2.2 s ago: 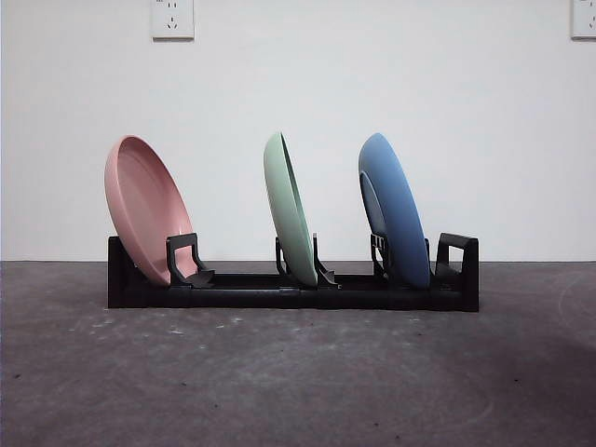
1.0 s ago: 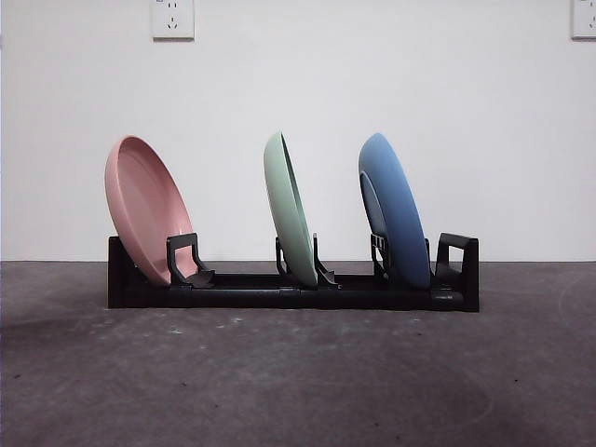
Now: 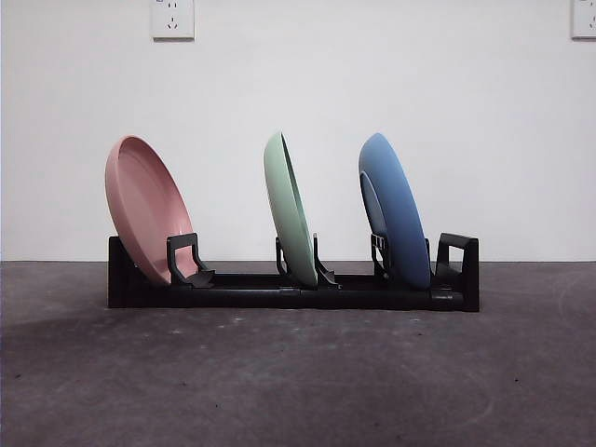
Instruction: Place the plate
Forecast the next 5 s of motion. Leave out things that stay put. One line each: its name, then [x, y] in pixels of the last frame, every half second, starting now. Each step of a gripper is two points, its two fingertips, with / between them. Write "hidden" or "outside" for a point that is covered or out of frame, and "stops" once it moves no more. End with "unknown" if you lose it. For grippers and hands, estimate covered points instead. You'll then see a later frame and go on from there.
blue plate: [395, 210] [395, 210] [395, 210] [395, 210] [395, 210] [394, 210] [388, 174] [409, 107] [427, 57] [411, 87] [390, 200]
right gripper: outside outside outside [455, 10]/[504, 66] [360, 82]/[412, 132] [351, 135]/[384, 154] [361, 106]/[374, 105] outside outside [335, 45]/[348, 32] [323, 160]/[335, 143]

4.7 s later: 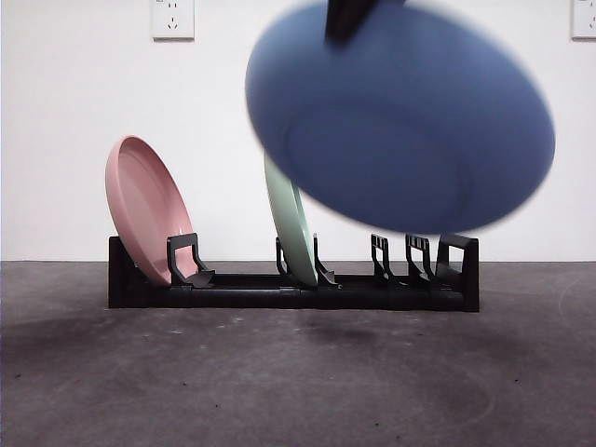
blue plate: [400, 116] [383, 253] [353, 320] [333, 355] [330, 369] stops
pink plate: [150, 210] [150, 210] [150, 210] [150, 210] [150, 210] [150, 210] [150, 210] [150, 210] [150, 210] [149, 208] [145, 199]
left gripper: outside outside outside outside outside [29, 42]/[99, 0] [78, 70]/[165, 14] [77, 73]/[156, 100] [96, 122]/[155, 162] [110, 131]/[141, 155] [117, 123]/[133, 138]
right gripper: [335, 45]/[348, 32] [316, 233]/[327, 213] [283, 333]/[295, 309] [200, 263]/[264, 244] [245, 100]/[328, 125] [405, 0]/[468, 56] outside outside outside outside outside

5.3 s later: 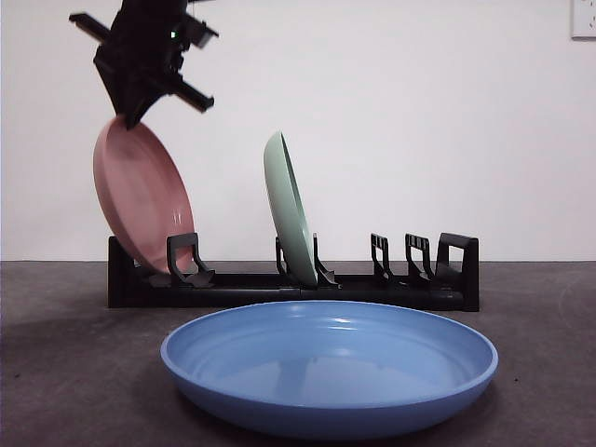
pink plate: [143, 194] [166, 125] [220, 26] [268, 24] [277, 150] [322, 303] [332, 326] [329, 336] [325, 345] stops
left gripper: [121, 119]/[128, 129] [120, 55]/[127, 68] outside outside outside [217, 260]/[232, 250] [227, 285]/[241, 275] [203, 239]/[242, 216] [174, 182]/[244, 142] outside outside

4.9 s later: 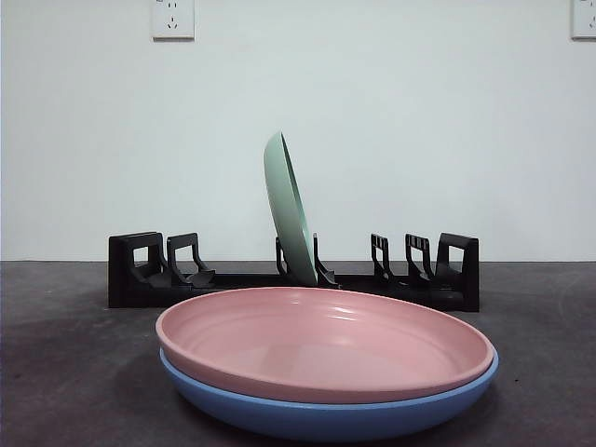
green plate: [290, 209] [290, 209] [290, 209] [290, 209] [290, 209] [290, 209] [290, 178] [319, 107] [367, 67] [411, 52] [442, 81]
right gripper: outside [353, 3]/[400, 33] [283, 33]/[330, 99] [262, 101]/[307, 152] [251, 138]/[285, 158] [259, 148]/[277, 152] [270, 112]/[283, 110] [290, 28]/[305, 26] outside outside outside

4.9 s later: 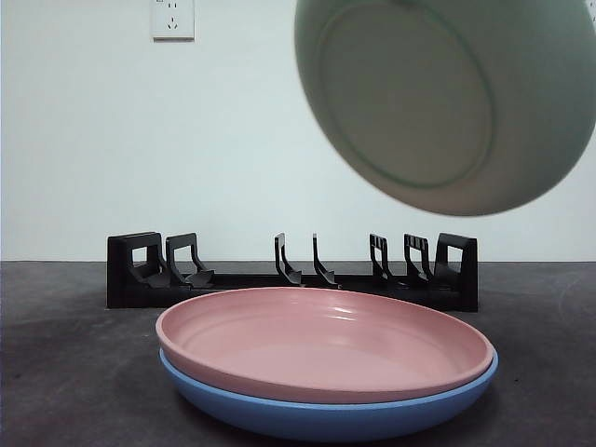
green plate: [447, 79] [404, 98] [367, 205] [361, 250] [351, 287] [331, 332] stops
right gripper: outside [347, 60]/[358, 45] [296, 201]/[309, 182] [280, 255]/[293, 234] [270, 305]/[284, 282] [248, 347]/[309, 281] [209, 212]/[322, 168] outside outside outside outside

